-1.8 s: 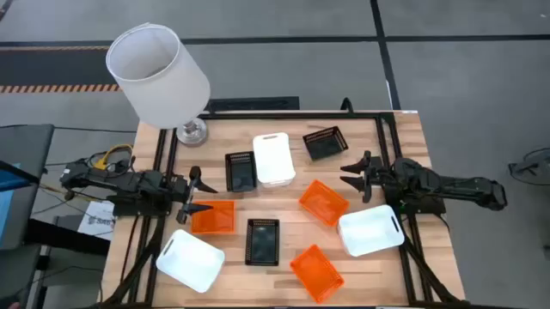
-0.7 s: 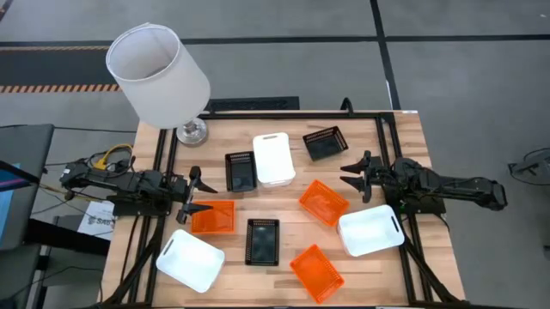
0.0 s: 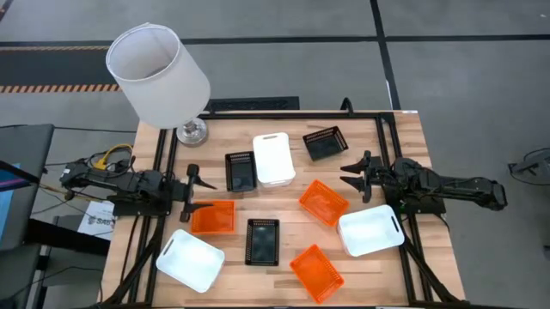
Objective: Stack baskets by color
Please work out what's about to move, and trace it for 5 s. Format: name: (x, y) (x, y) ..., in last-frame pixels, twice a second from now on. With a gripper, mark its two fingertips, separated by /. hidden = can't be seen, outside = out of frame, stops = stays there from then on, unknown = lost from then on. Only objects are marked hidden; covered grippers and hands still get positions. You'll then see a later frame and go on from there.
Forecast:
robot's left gripper: (217, 190)/(214, 204) (217, 192)/(214, 206) (215, 173)/(215, 178) (212, 166)/(213, 168) (205, 154)/(201, 155) (194, 138)/(195, 141) (200, 149)/(206, 151) stops
robot's right gripper: (340, 178)/(340, 168) (340, 178)/(340, 168) (340, 177)/(340, 168) (340, 178)/(340, 171) (347, 158)/(345, 154) (336, 148)/(340, 141) (329, 180)/(335, 173) (327, 191)/(333, 183) (322, 186)/(330, 180) (314, 163)/(322, 159) (262, 173)/(266, 164)

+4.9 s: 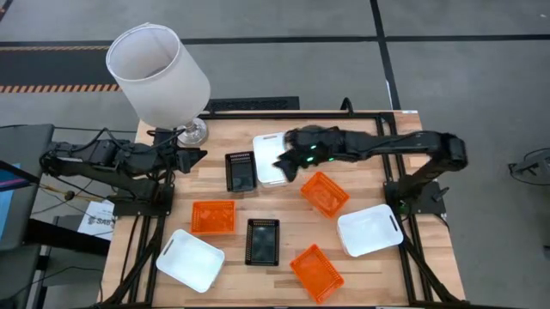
orange basket: (213, 216) (213, 216) (213, 216) (213, 216) (212, 214) (212, 213) (213, 214) (214, 215) (215, 215) (227, 212) (241, 207)
robot's left gripper: (201, 149)/(207, 152) (200, 150)/(207, 152) (200, 150)/(207, 152) (202, 151)/(208, 152) (202, 150)/(208, 152) (202, 150)/(208, 152) (201, 150)/(208, 151) (205, 184)/(214, 187) (200, 204)/(209, 208) (212, 210)/(220, 214) (234, 193)/(241, 192)
robot's right gripper: (272, 165)/(277, 158) (238, 193)/(239, 181) (238, 216)/(234, 205) (233, 220)/(228, 210) (234, 221)/(227, 212) (237, 220)/(231, 212) (236, 212)/(231, 204) (271, 185)/(268, 176) (299, 165)/(299, 155) (301, 180)/(300, 171) (284, 173)/(286, 165)

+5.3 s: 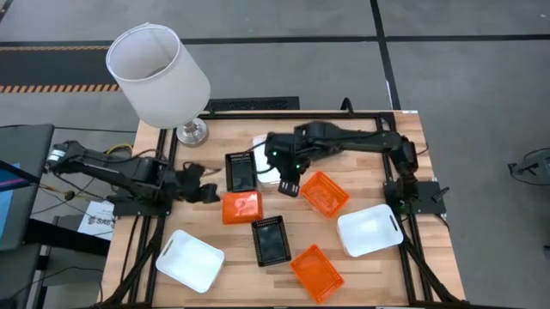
orange basket: (242, 207) (242, 207) (242, 207) (243, 207) (245, 207) (247, 208) (249, 201) (253, 189) (250, 196) (247, 203) (247, 203)
black basket: (241, 172) (241, 172) (241, 172) (240, 171) (240, 171) (240, 170) (238, 165) (236, 161) stops
robot's left gripper: (212, 199)/(220, 200) (212, 207)/(213, 207) (212, 209)/(212, 209) (218, 208)/(218, 208) (228, 208)/(228, 208) (230, 210)/(230, 210) (237, 209)/(237, 209) (240, 196)/(240, 196) (244, 159)/(244, 159) (221, 153)/(221, 153) (198, 150)/(203, 153)
robot's right gripper: (285, 183)/(287, 176) (271, 197)/(275, 194) (269, 198)/(270, 198) (263, 203)/(263, 203) (263, 202)/(263, 202) (262, 206)/(263, 206) (260, 192)/(260, 192) (263, 180)/(263, 180) (267, 187)/(267, 186) (265, 187)/(268, 178) (257, 198)/(264, 187)

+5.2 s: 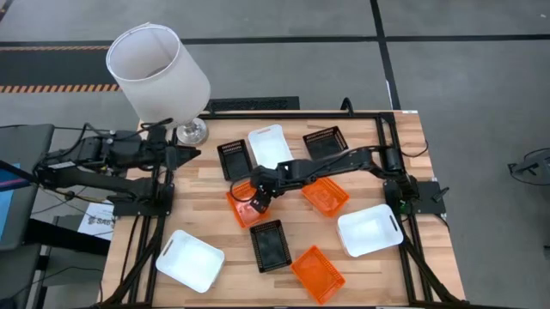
orange basket: (247, 203) (249, 203) (249, 203) (278, 182) (312, 178) (326, 187) (326, 191) (327, 193) (327, 188) stops
robot's right gripper: (256, 199)/(264, 189) (259, 200)/(267, 191) (256, 193)/(256, 193) (281, 166)/(281, 166) (331, 170)/(331, 169) (335, 177)/(336, 176) (334, 183)/(334, 182) (332, 187)/(334, 184) (327, 175)/(333, 168) (328, 219)/(332, 212) (321, 258)/(327, 250)

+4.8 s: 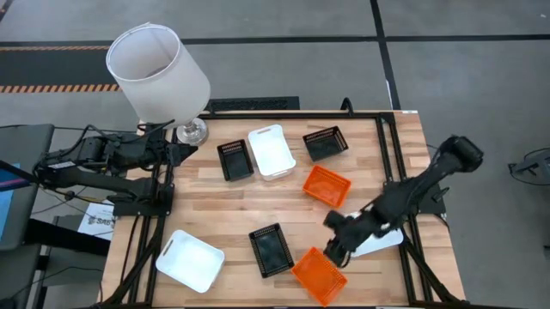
orange basket: (319, 276) (319, 277) (321, 264) (327, 232) (332, 200) (334, 186) stops
robot's right gripper: (323, 254)/(328, 247) (321, 260)/(326, 250) (322, 264)/(329, 255) (326, 254)/(327, 253) (339, 192)/(339, 192) (328, 166)/(329, 166) (331, 167)/(331, 167) (330, 170)/(330, 170) (331, 173)/(332, 169) (330, 164)/(334, 154) (359, 214)/(362, 203)

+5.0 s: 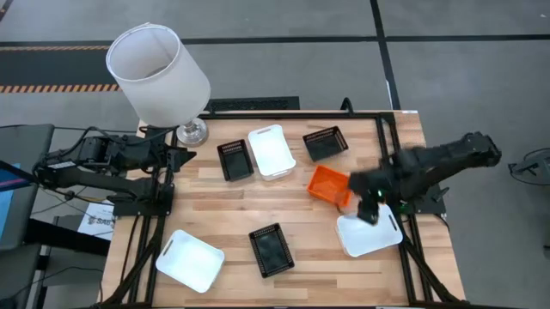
white basket: (370, 230) (369, 230) (369, 230) (362, 232) (355, 235) (316, 198) (296, 135) (279, 129) (275, 136) (273, 147) (272, 148)
robot's left gripper: (188, 149)/(196, 153) (188, 149)/(196, 153) (187, 150)/(196, 153) (188, 151)/(196, 155) (187, 152)/(195, 156) (188, 153)/(196, 159) (186, 147)/(195, 153) (183, 142)/(193, 145) stops
robot's right gripper: (359, 214)/(362, 203) (372, 246)/(372, 234) (370, 263)/(369, 250) (361, 266)/(361, 263) (343, 259)/(343, 259) (313, 224)/(313, 224) (298, 148)/(298, 148) (296, 141)/(296, 141) (294, 144)/(294, 144) (293, 154)/(293, 154) (291, 156)/(290, 156)

